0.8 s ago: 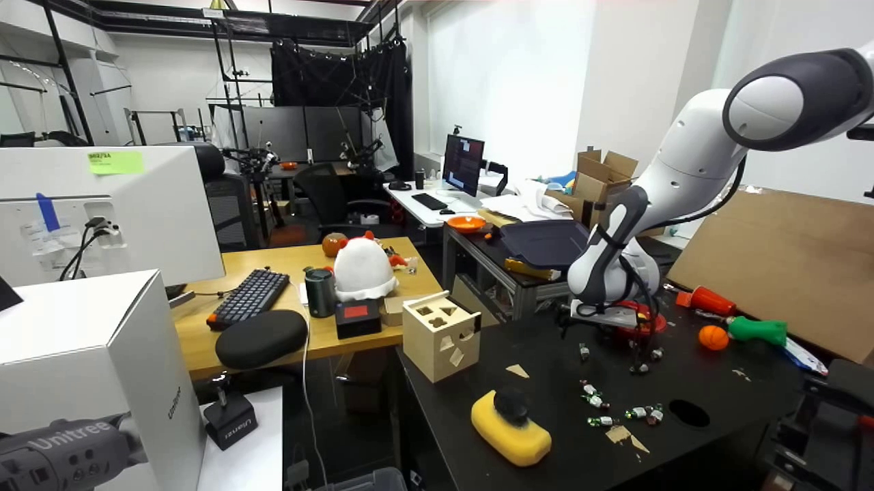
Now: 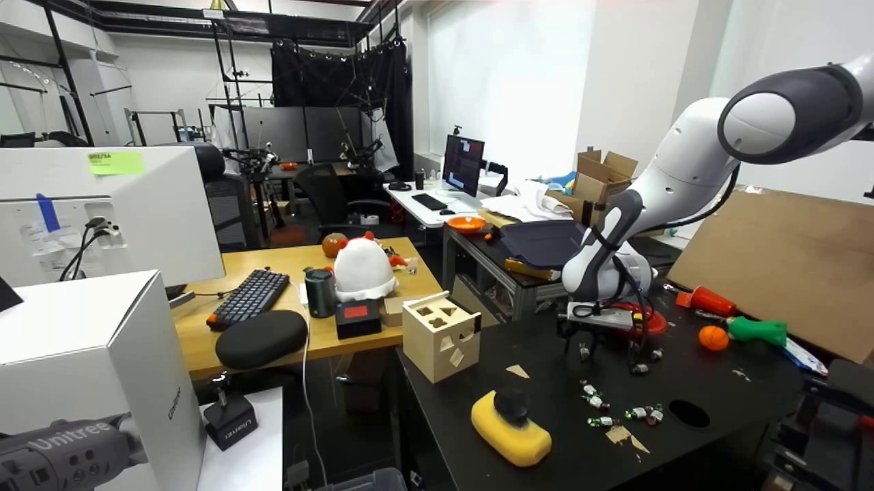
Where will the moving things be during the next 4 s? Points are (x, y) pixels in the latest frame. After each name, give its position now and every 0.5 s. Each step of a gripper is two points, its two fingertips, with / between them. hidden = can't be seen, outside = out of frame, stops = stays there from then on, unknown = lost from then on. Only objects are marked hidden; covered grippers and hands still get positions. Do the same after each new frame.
small green and white wrapped candy: (584, 351) (589, 349) (609, 334) (620, 309) (628, 307) (626, 314) stops
gripper: (591, 352)/(568, 348) (590, 348)/(587, 347) (614, 332)/(614, 332) (626, 306)/(625, 306) (636, 305)/(635, 305) (640, 312)/(625, 303) (646, 315)/(616, 298) (649, 302)/(614, 287) (667, 289)/(630, 277)

